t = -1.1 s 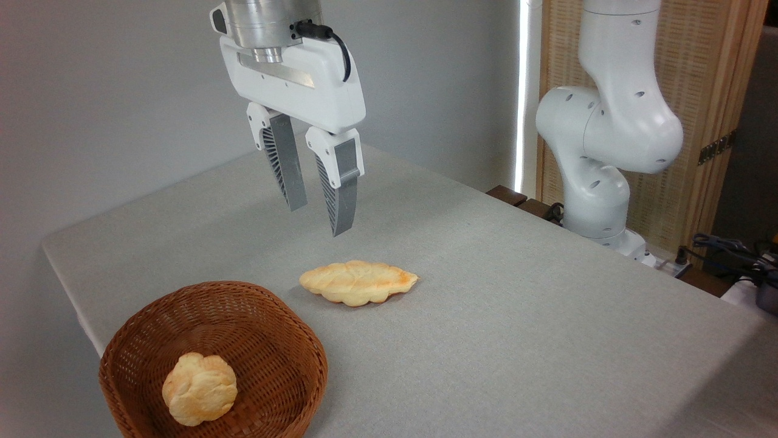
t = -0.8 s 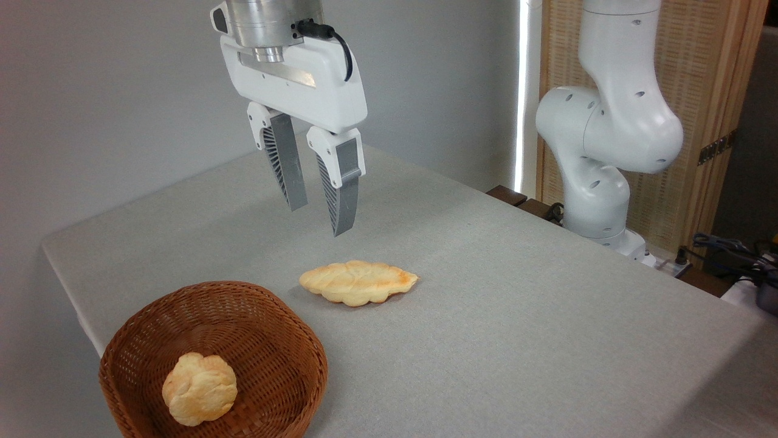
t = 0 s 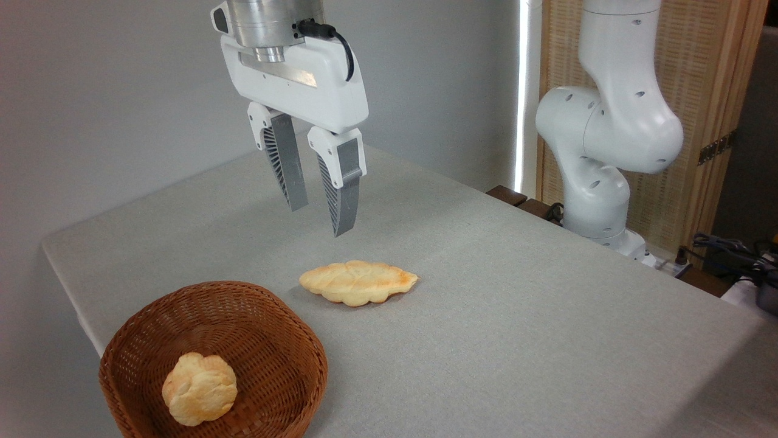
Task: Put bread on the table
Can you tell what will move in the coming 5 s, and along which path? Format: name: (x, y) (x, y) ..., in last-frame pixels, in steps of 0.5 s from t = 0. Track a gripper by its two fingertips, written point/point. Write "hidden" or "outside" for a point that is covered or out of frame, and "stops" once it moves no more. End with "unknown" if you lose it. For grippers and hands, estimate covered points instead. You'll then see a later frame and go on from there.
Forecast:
round bread roll: (199, 389) (199, 389) (199, 389) (199, 389) (199, 389) (199, 389) (219, 373) (252, 346) (285, 318) (321, 313) (358, 314)
robot gripper: (300, 208)/(344, 234) (297, 211)/(340, 236) (259, 238)/(300, 268) (205, 298)/(244, 335) (196, 354)/(229, 392) (191, 364)/(222, 407) (209, 350)/(238, 388) (242, 326)/(267, 355) (275, 303)/(297, 322) (312, 298)/(338, 321) (350, 299)/(382, 328)

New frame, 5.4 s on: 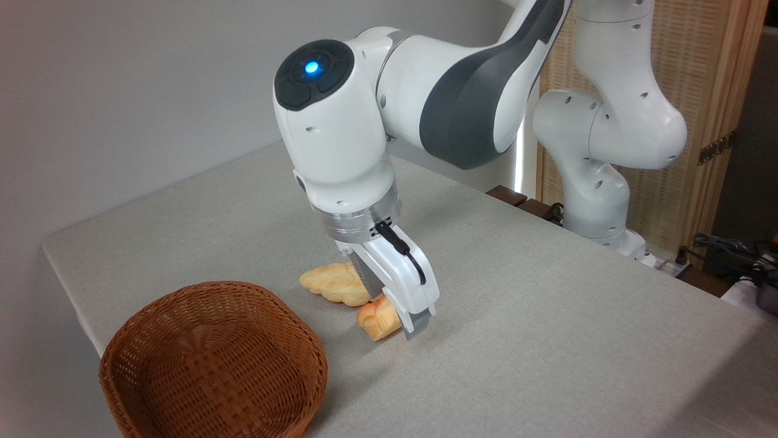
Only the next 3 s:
round bread roll: (388, 314) (401, 332) stops
robot gripper: (381, 299)/(417, 333) (389, 283)/(430, 325) (337, 248)/(382, 286) (300, 218)/(345, 249) (301, 216)/(345, 249) (306, 219)/(349, 252) (305, 216)/(346, 247)

